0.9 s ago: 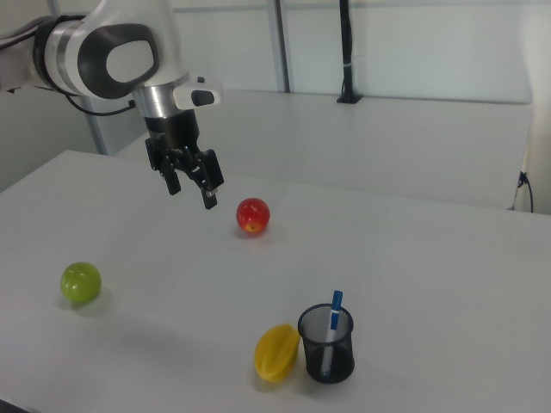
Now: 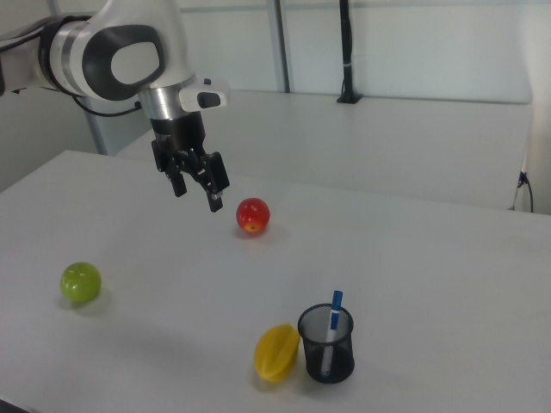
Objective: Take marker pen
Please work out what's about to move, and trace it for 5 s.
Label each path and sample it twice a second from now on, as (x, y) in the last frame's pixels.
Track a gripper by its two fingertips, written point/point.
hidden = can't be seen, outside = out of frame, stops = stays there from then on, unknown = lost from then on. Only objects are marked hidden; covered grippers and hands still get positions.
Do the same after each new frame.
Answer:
blue and white marker pen: (331, 334) (331, 334) (331, 334) (331, 334) (331, 334) (331, 334) (331, 334) (331, 334) (336, 320) (335, 301) (304, 264)
gripper: (217, 210)/(184, 196) (242, 221)/(205, 209) (284, 250)/(240, 239) (318, 279)/(272, 268) (342, 293)/(298, 283) (360, 302)/(318, 294) (355, 299)/(331, 292) (349, 298)/(336, 294) (347, 296)/(339, 293) (354, 263)/(346, 261) (348, 221)/(340, 219)

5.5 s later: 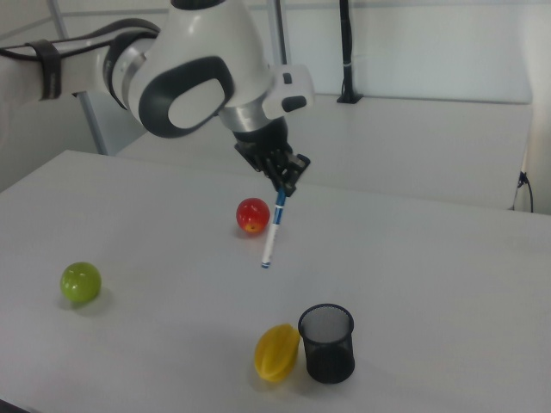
blue and white marker pen: (274, 227) (230, 224) (187, 221) (176, 240) (168, 259) (164, 277) (162, 287) (161, 295) (161, 300) stops
gripper: (292, 193)/(284, 190) (237, 189)/(230, 185) (205, 190)/(197, 187) (195, 206)/(188, 204) (188, 232)/(181, 229) (184, 248)/(177, 246) (180, 264)/(173, 262) (189, 270)/(178, 266) (194, 267)/(177, 262) (218, 236)/(185, 227) (217, 215)/(183, 203)

